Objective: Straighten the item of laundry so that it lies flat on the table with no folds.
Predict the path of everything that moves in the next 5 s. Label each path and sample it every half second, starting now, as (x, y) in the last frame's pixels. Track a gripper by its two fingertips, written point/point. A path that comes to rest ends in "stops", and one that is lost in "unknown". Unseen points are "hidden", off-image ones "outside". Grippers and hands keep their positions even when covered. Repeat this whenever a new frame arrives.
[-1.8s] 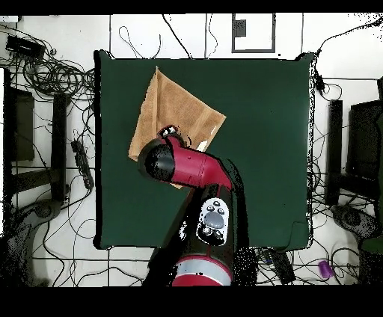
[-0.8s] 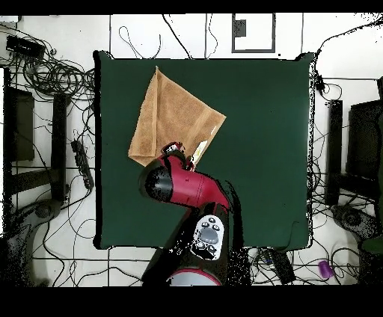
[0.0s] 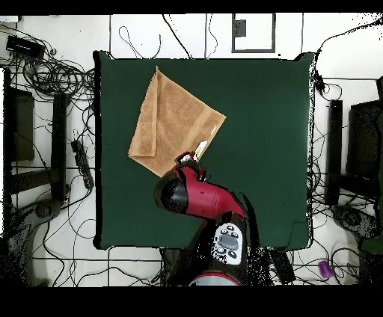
gripper: (196, 153)/(203, 163) (204, 154)/(211, 164) (195, 143)/(203, 151) (191, 131)/(201, 137) (214, 116)/(223, 122) (224, 112)/(233, 118) (223, 111)/(232, 117) (223, 111)/(232, 117) (221, 111)/(231, 116) (204, 109)/(214, 115) (185, 111)/(194, 116)

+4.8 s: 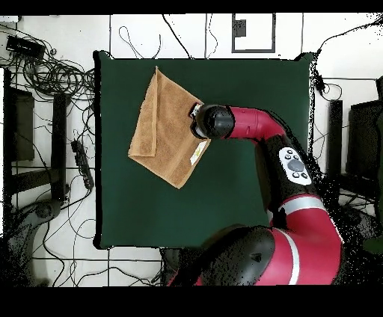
gripper: (196, 110)/(205, 116) (183, 109)/(192, 115) (183, 109)/(193, 115) (187, 111)/(192, 114) (190, 113)/(191, 113) (190, 113)/(191, 114) (191, 113)/(192, 114) (188, 110)/(196, 116) (188, 110)/(197, 116) (188, 110)/(197, 116) (190, 113)/(199, 119)

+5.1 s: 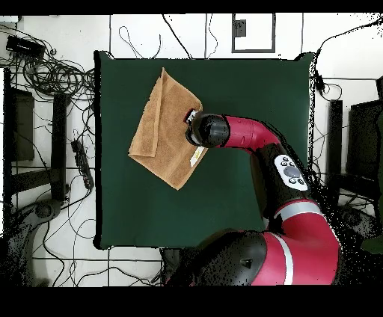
gripper: (196, 118)/(201, 121) (198, 120)/(198, 120) (200, 120)/(200, 120) (197, 117)/(206, 124) (197, 117)/(206, 124) (198, 120)/(207, 127) (198, 122)/(207, 128) (198, 122)/(207, 128) (198, 123)/(208, 129) (199, 124)/(209, 131) (206, 129)/(206, 129)

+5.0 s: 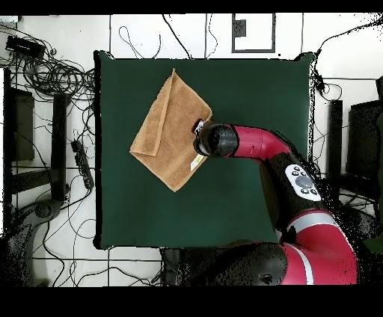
tan towel: (175, 133) (175, 133) (175, 133) (177, 134) (181, 136) (186, 138) (191, 139) (194, 139) stops
gripper: (204, 127)/(207, 129) (205, 129)/(205, 129) (206, 129)/(206, 129) (213, 131)/(213, 131) (219, 138)/(219, 138) (223, 141)/(223, 141) (229, 144)/(229, 144) (231, 143)/(231, 143) stops

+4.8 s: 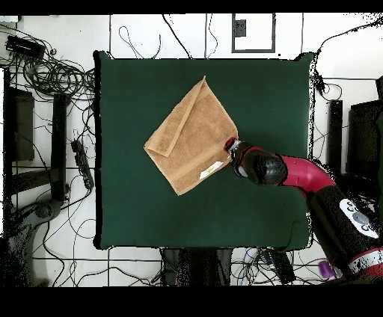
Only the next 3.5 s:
tan towel: (194, 139) (196, 140) (197, 140) (198, 141) (200, 142) (202, 142) (206, 144) (211, 146)
gripper: (231, 143)/(231, 143) (232, 143)/(232, 143) (234, 144)/(234, 144) (234, 144)/(234, 144) (237, 146)/(237, 146) (239, 147)/(239, 147) (241, 148)/(241, 148) (248, 152)/(248, 152)

